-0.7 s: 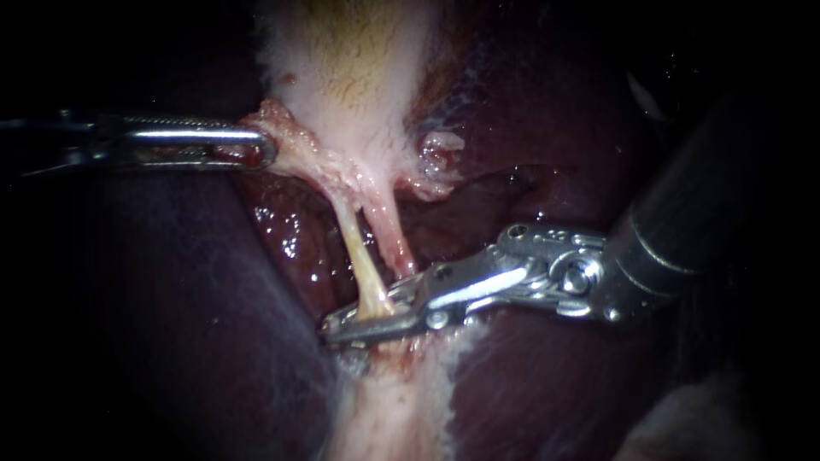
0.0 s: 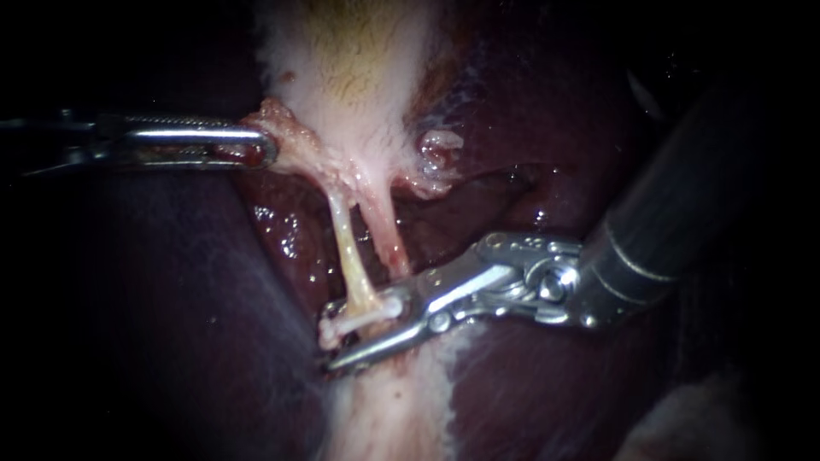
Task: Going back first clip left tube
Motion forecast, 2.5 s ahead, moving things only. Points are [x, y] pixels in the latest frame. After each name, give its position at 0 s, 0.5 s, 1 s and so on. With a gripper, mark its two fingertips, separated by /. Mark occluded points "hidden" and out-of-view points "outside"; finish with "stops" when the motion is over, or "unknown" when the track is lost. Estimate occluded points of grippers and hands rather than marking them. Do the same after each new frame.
white surgical clip: [360, 320] [355, 305] [356, 303] [357, 303] [359, 304] [371, 305]
gallbladder with two tubes: [351, 123] [351, 120] [351, 121] [351, 122] [354, 125] [371, 132]
left gripper: [270, 140]/[269, 158] [272, 142]/[269, 160] [271, 145]/[268, 162] [270, 148]/[268, 164] [277, 153]/[275, 170] [337, 175]/[334, 192]
right gripper: [324, 311]/[324, 369] [351, 254]/[341, 319] [394, 248]/[398, 321] [459, 232]/[466, 310] [499, 212]/[504, 293] [504, 210]/[507, 290]

